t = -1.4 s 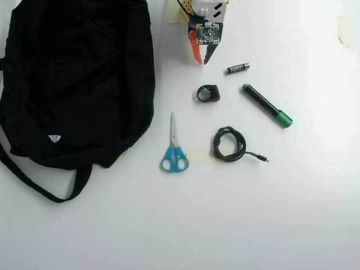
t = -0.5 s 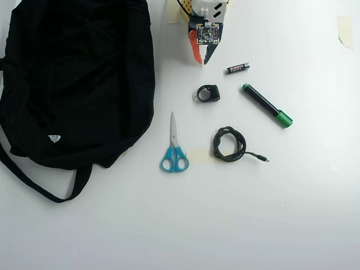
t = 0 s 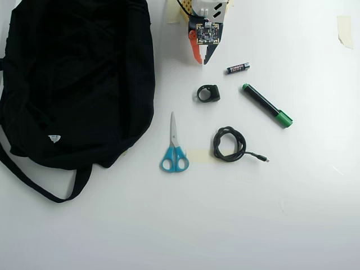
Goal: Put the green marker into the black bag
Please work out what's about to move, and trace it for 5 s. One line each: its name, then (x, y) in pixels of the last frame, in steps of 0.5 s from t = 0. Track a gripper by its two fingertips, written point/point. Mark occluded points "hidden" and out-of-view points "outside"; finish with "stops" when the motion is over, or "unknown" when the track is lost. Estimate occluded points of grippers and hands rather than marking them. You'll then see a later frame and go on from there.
gripper: (204, 66)/(204, 66) (204, 66)/(204, 66) (205, 73)/(204, 73) (211, 76)/(211, 76) (223, 89)/(223, 89) (229, 110)/(229, 110) (235, 136)/(235, 136) (239, 156)/(239, 156) (242, 170)/(242, 170) (238, 174)/(238, 174) (228, 163)/(228, 163)

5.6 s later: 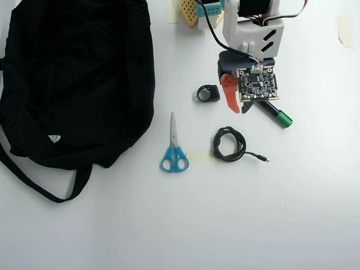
gripper: (243, 122)/(243, 122) (241, 106)/(241, 107) (242, 106)/(242, 106) (242, 103)/(242, 103) (268, 96)/(268, 96) (284, 89)/(284, 89) (288, 85)/(288, 85) (277, 82)/(277, 82) (273, 89)/(273, 89) (273, 94)/(272, 96) (268, 94)/(266, 102)

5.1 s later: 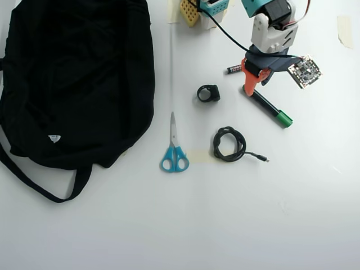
gripper: (269, 95)/(268, 102) (280, 88)/(279, 96) (271, 83)/(269, 100) (275, 89)/(274, 107) (278, 99)/(277, 117) (279, 99)/(277, 117) (276, 101)/(274, 118) (274, 104)/(272, 122) (278, 103)/(276, 121) (277, 103)/(275, 120) (276, 103)/(275, 116)

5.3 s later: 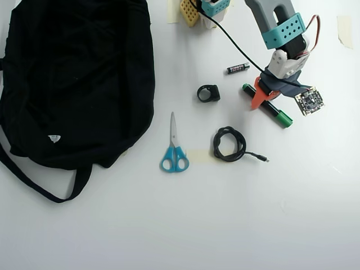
green marker: (268, 105) (270, 103) (272, 101) (271, 99) (269, 97) (276, 100) (277, 100) (266, 92) (250, 87) (215, 89) (171, 83)
gripper: (277, 104)/(276, 115) (278, 104)/(277, 110) (278, 104)/(277, 107) (278, 104)/(278, 107) (278, 103)/(278, 106) (283, 105)/(283, 108) (284, 107)/(284, 110) (274, 100)/(273, 103) (259, 95)/(257, 97) (223, 100)/(220, 102) (174, 97)/(171, 97)

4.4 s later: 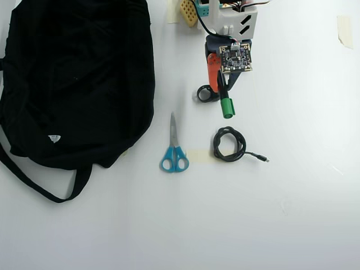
green marker: (224, 91) (180, 85) (126, 64) (99, 54) (95, 60) (91, 65) stops
gripper: (230, 99)/(228, 101) (184, 98)/(180, 99) (127, 76)/(123, 76) (66, 47)/(62, 44) (59, 44)/(55, 42) (63, 52)/(63, 52) (188, 78)/(188, 78) (203, 71)/(203, 71) (205, 67)/(205, 67) stops

